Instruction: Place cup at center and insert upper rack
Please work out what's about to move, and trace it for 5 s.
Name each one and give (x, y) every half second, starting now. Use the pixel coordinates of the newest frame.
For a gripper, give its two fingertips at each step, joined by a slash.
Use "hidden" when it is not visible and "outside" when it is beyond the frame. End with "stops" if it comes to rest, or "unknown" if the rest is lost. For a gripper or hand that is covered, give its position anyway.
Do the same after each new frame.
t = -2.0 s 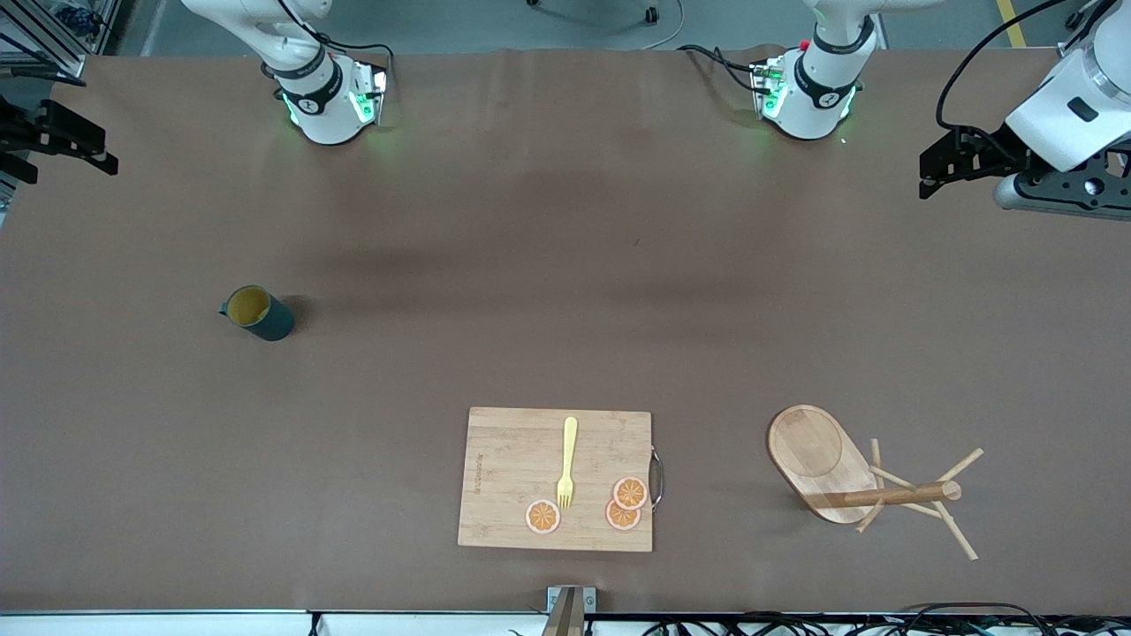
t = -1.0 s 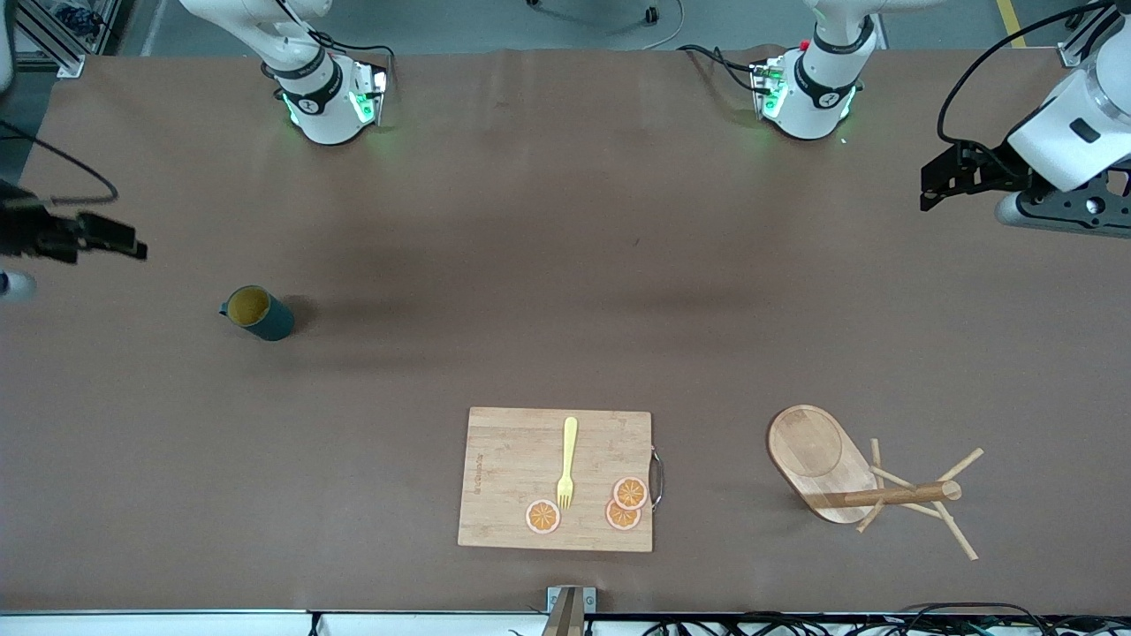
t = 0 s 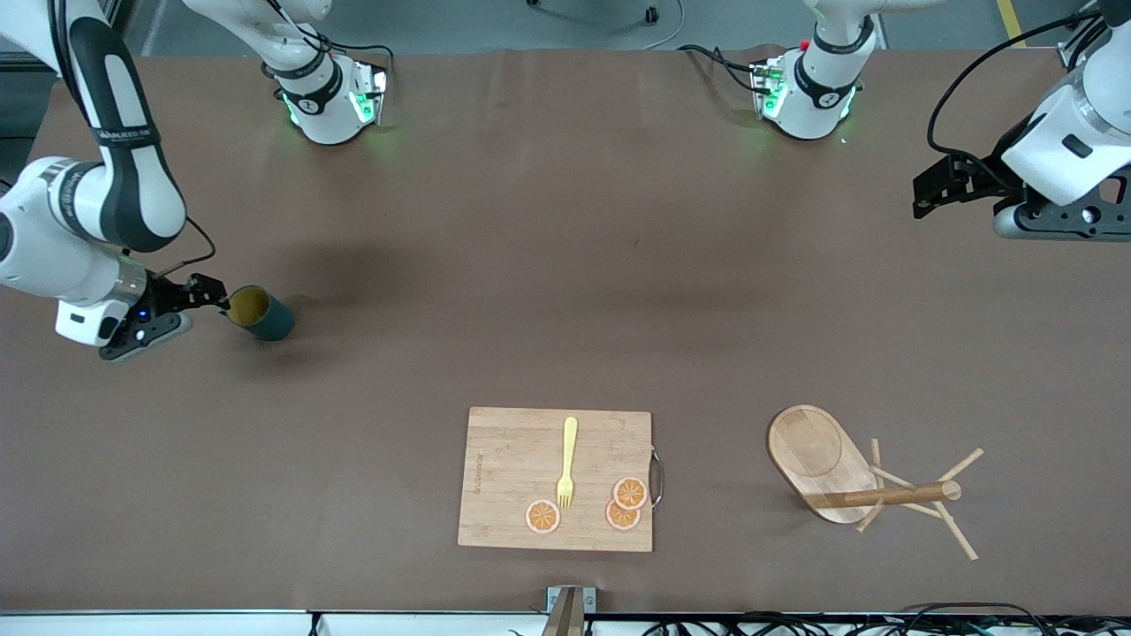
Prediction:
dark teal cup: (258, 313) (258, 313) (268, 309) (331, 290) (447, 260) (533, 248) (566, 263) stops
robot's left gripper: (918, 212)/(993, 215) (915, 215)/(987, 213) (915, 215)/(987, 213) (915, 215)/(987, 213) (915, 215)/(988, 213) (912, 223)/(984, 222) (903, 238)/(973, 235) (859, 243)/(926, 237) (738, 211)/(801, 199) (635, 191)/(690, 171) (558, 194)/(600, 170)
robot's right gripper: (178, 327)/(223, 305) (217, 335)/(255, 313) (251, 322)/(257, 318) (294, 302)/(295, 302) (435, 256)/(437, 256) (520, 248)/(522, 248) (547, 266)/(551, 266) (532, 270)/(568, 272) (457, 259)/(510, 258) (206, 293)/(265, 283) (100, 293)/(166, 289)

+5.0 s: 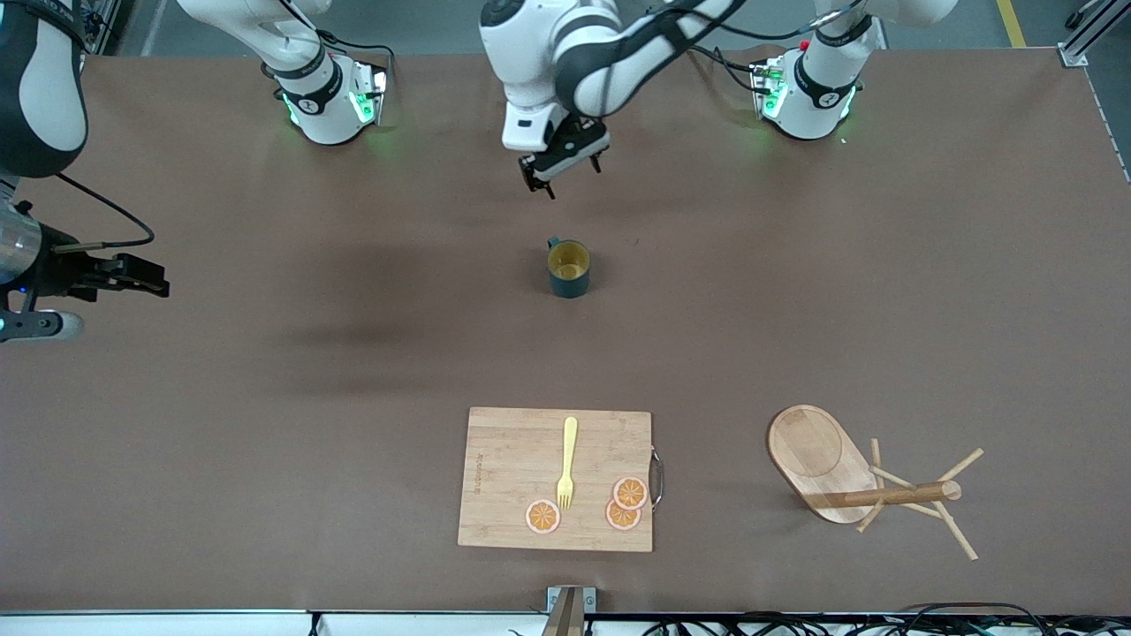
dark teal cup: (567, 269) (567, 269) (567, 269) (567, 271) (564, 274) (595, 283) (681, 332) (762, 392) (797, 434) (828, 460) (856, 474)
robot's left gripper: (553, 193)/(595, 169) (529, 213)/(565, 193) (538, 244)/(566, 227) (543, 259)/(563, 246) (547, 260)/(556, 255) (557, 259)/(566, 252) (670, 311)/(680, 302) (753, 380)/(760, 370) (811, 424)/(813, 412) (846, 452)/(844, 439) (878, 464)/(873, 451)
robot's right gripper: (96, 294)/(162, 290) (64, 291)/(133, 286) (44, 277)/(114, 273) (40, 251)/(111, 250) (31, 220)/(104, 218) (18, 194)/(92, 191) (23, 191)/(96, 189) (24, 191)/(96, 188) (19, 181)/(93, 178) (2, 169)/(79, 166) (2, 168)/(79, 164)

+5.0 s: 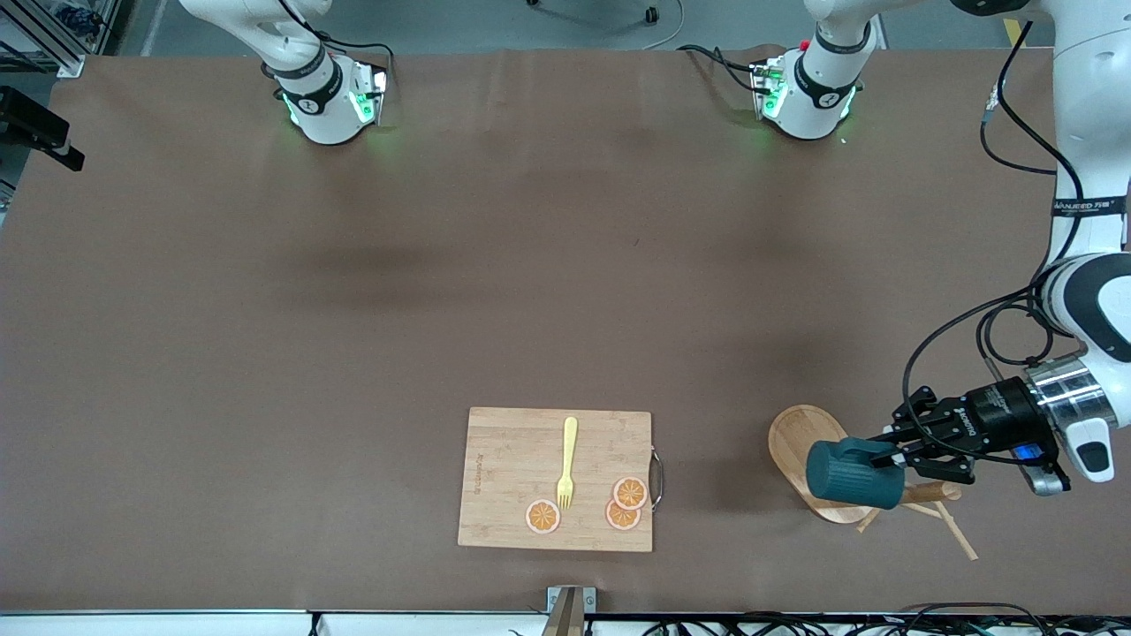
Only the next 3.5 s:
robot's left gripper: (876, 463)/(871, 451) (889, 470)/(884, 457) (899, 475)/(890, 454) (914, 470)/(906, 424) (909, 360)/(952, 333) (906, 260)/(981, 253) (928, 185)/(1005, 188) (937, 192)/(1014, 195)

